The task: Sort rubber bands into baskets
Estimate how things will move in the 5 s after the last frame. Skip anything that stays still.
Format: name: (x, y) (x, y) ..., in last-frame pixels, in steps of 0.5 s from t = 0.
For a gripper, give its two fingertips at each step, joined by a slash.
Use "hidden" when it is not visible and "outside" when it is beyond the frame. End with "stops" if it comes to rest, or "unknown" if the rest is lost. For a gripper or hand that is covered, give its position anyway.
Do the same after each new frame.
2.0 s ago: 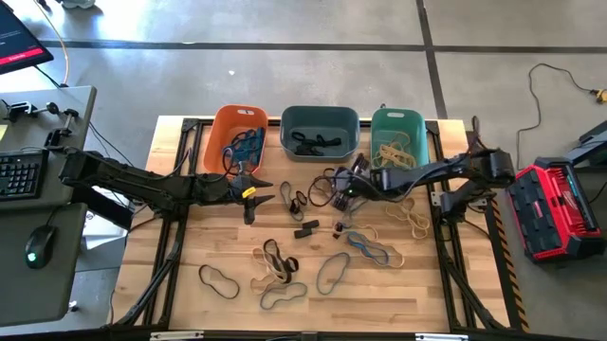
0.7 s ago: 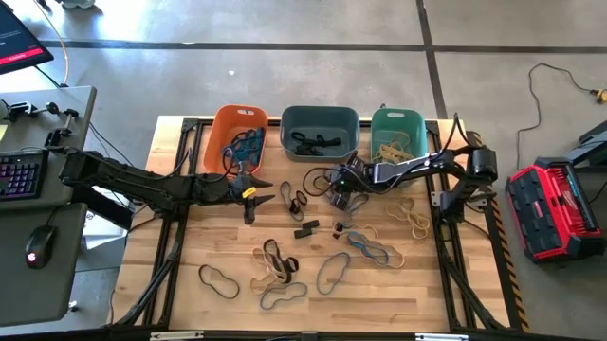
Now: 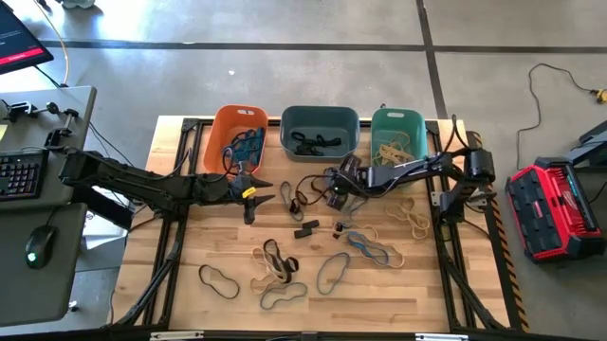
black rubber band: (328, 187) (327, 169) (321, 142) stops
robot's right gripper: (332, 180)/(332, 180) (317, 143)/(317, 143) (321, 120)/(321, 120) (321, 125)/(321, 125) (321, 132)/(326, 127) (318, 136)/(318, 136) (311, 154)/(311, 154) (328, 185)/(328, 185) (348, 227)/(348, 227) (357, 240)/(357, 238) (356, 230)/(359, 222)

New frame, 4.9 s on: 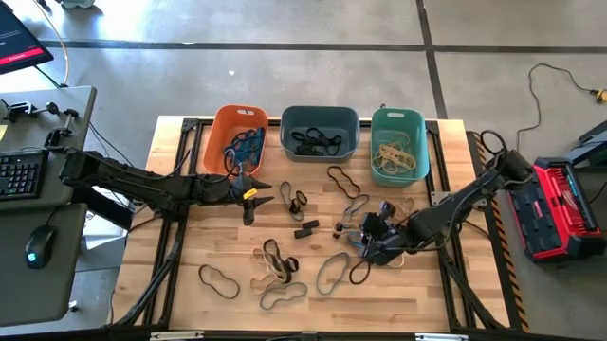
blue rubber band: (355, 211) (355, 211) (355, 211) (351, 213) (330, 215) (312, 215) (304, 215) (302, 217) (297, 212) (272, 175) (250, 148)
robot's left gripper: (272, 188)/(274, 198) (272, 188)/(274, 198) (272, 188)/(274, 198) (272, 188)/(274, 198) (273, 193)/(274, 203) (280, 208)/(279, 219) (298, 203)/(298, 214) (303, 209)/(302, 218) (301, 206)/(301, 206) (272, 165)/(272, 165) (242, 136)/(242, 136)
robot's right gripper: (356, 232)/(360, 224) (353, 229)/(355, 220) (349, 228)/(350, 220) (348, 227)/(349, 226) (332, 223)/(332, 223) (308, 215)/(308, 215) (304, 216)/(304, 216) (302, 218)/(302, 218) (303, 220)/(303, 218) (307, 217)/(310, 206) (308, 215)/(310, 204)

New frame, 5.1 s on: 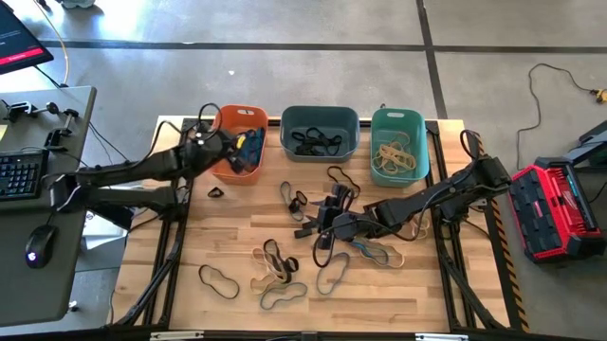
tan rubber band: (268, 263) (268, 263) (268, 263) (268, 263) (268, 263) (268, 263) (268, 262) (267, 254) (276, 238) (292, 217) (296, 215)
robot's left gripper: (239, 136)/(239, 136) (238, 126)/(239, 126) (241, 125)/(245, 128) (259, 144)/(263, 155) (263, 215)/(258, 228) (259, 238)/(255, 250) (260, 244)/(258, 253) (256, 243)/(256, 243) (274, 217)/(274, 217) (294, 204)/(294, 204) (298, 203)/(298, 203)
robot's right gripper: (308, 215)/(310, 204) (307, 213)/(310, 202) (309, 213)/(312, 202) (309, 213)/(312, 202) (309, 213)/(312, 202) (308, 214)/(311, 203) (308, 215)/(311, 204) (308, 215)/(311, 204) (305, 224)/(308, 211) (301, 217)/(306, 202) (296, 221)/(299, 208)

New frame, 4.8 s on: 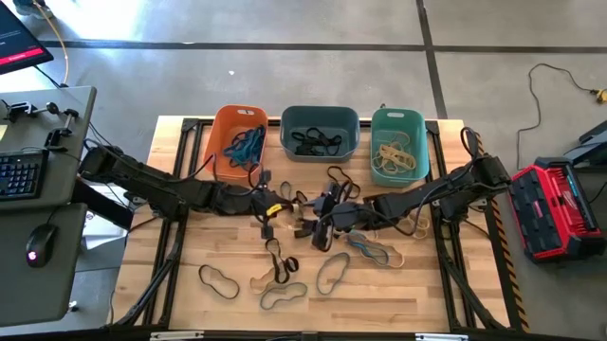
tan rubber band: (296, 214) (296, 217) (298, 221) (310, 211) (330, 194) (360, 165) (381, 148) (387, 152) stops
robot's left gripper: (296, 204)/(296, 204) (299, 204)/(299, 204) (296, 200)/(296, 205) (293, 198)/(293, 211) (292, 202)/(292, 215) (290, 204)/(289, 216) (289, 204)/(289, 217) (289, 204)/(289, 217) (289, 203)/(289, 215) stops
robot's right gripper: (299, 218)/(303, 206) (297, 218)/(298, 211) (298, 218)/(299, 218) (306, 208)/(306, 208) (322, 195)/(322, 195) (356, 162)/(356, 162) (386, 136)/(386, 136) (390, 140)/(390, 140) (391, 149)/(394, 147) (374, 141)/(385, 135) (344, 178)/(352, 168)

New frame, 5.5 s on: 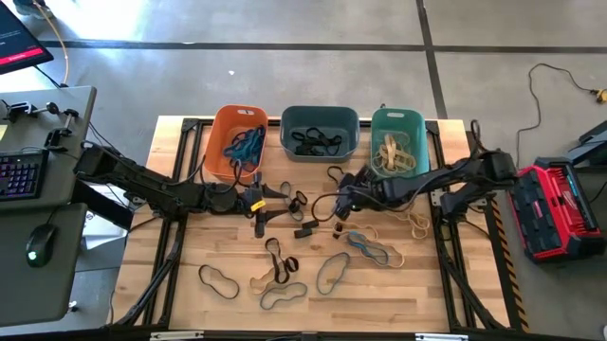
black rubber band: (343, 182) (343, 182) (343, 182) (343, 182) (341, 184) (340, 184) (329, 171) (322, 158) (318, 144) stops
robot's left gripper: (289, 197)/(289, 210) (289, 197)/(290, 210) (289, 197)/(290, 210) (286, 193)/(288, 203) (283, 203)/(283, 204) (284, 208)/(284, 208) stops
robot's right gripper: (336, 194)/(345, 183) (339, 190)/(350, 178) (341, 193)/(347, 186) (328, 191)/(329, 191) (327, 187)/(329, 184) (334, 192)/(339, 187) (320, 178)/(320, 178) (308, 140)/(308, 140) (318, 129)/(318, 129) (317, 141)/(321, 135) (315, 169)/(315, 168)

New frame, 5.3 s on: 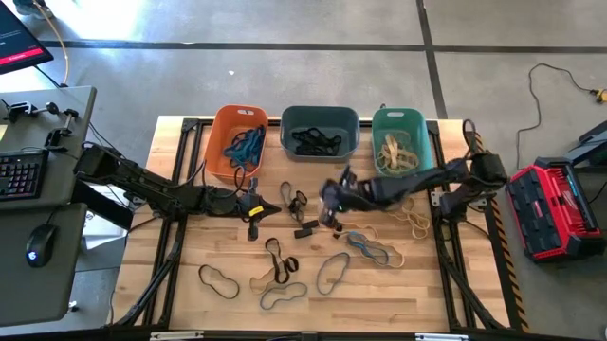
grey-blue rubber band: (333, 273) (333, 273) (333, 273) (333, 273) (333, 273) (333, 273) (333, 273) (333, 273) (328, 265) (312, 247) (294, 232)
robot's left gripper: (281, 211)/(281, 211) (281, 211)/(281, 211) (281, 211)/(281, 211) (281, 211)/(281, 211) (281, 212)/(281, 212) (281, 215)/(281, 215) (281, 215)/(281, 215) (281, 215)/(281, 215) (281, 214)/(281, 214) (283, 214)/(283, 220) (290, 215)/(289, 226)
robot's right gripper: (322, 197)/(322, 197) (334, 246)/(335, 243) (333, 253)/(335, 245) (332, 252)/(333, 244) (334, 248)/(334, 248) (335, 257)/(336, 248) (336, 259)/(336, 251) (338, 260)/(338, 252) (336, 245)/(336, 244) (309, 225)/(309, 225) (293, 218)/(293, 218)

